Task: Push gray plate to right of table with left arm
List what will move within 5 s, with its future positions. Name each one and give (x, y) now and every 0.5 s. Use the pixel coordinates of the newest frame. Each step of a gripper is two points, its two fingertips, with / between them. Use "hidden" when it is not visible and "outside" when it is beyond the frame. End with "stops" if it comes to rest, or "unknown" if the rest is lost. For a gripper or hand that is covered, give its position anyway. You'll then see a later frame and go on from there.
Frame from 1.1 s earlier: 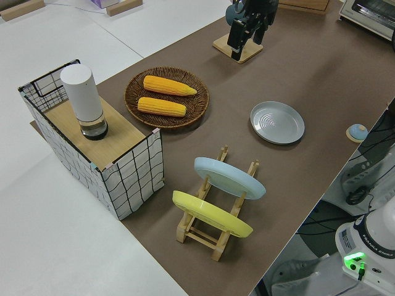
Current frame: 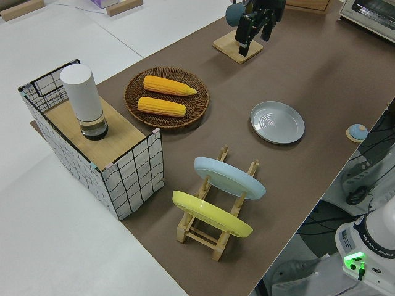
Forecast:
gray plate: (278, 123) (278, 123) (278, 123) (278, 123) (278, 123) (278, 122) (282, 118) (286, 115) (293, 108) (308, 93) (323, 80)
black robot gripper: (243, 55)/(265, 40) (253, 74)/(274, 58) (255, 97)/(274, 81) (254, 121)/(272, 105) (256, 134)/(272, 117) (258, 144)/(274, 128) (264, 138)/(276, 126) (271, 132)/(278, 124) (281, 123)/(285, 119) (300, 107)/(303, 104) (317, 93)/(320, 90)

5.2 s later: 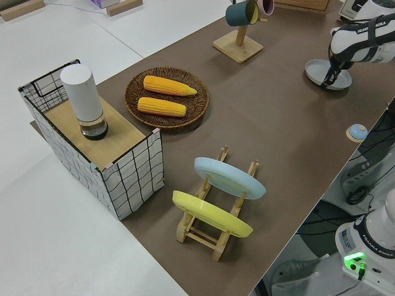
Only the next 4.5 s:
gray plate: (328, 75) (333, 70) (338, 65) (341, 62) stops
black robot gripper: (323, 87)/(327, 84) (326, 84)/(332, 78) (330, 82)/(338, 72) (329, 78)/(340, 67) (315, 72)/(326, 60) (300, 66)/(311, 53) (280, 67)/(294, 53) (261, 69)/(279, 55) (253, 66)/(274, 52) (248, 64)/(272, 51)

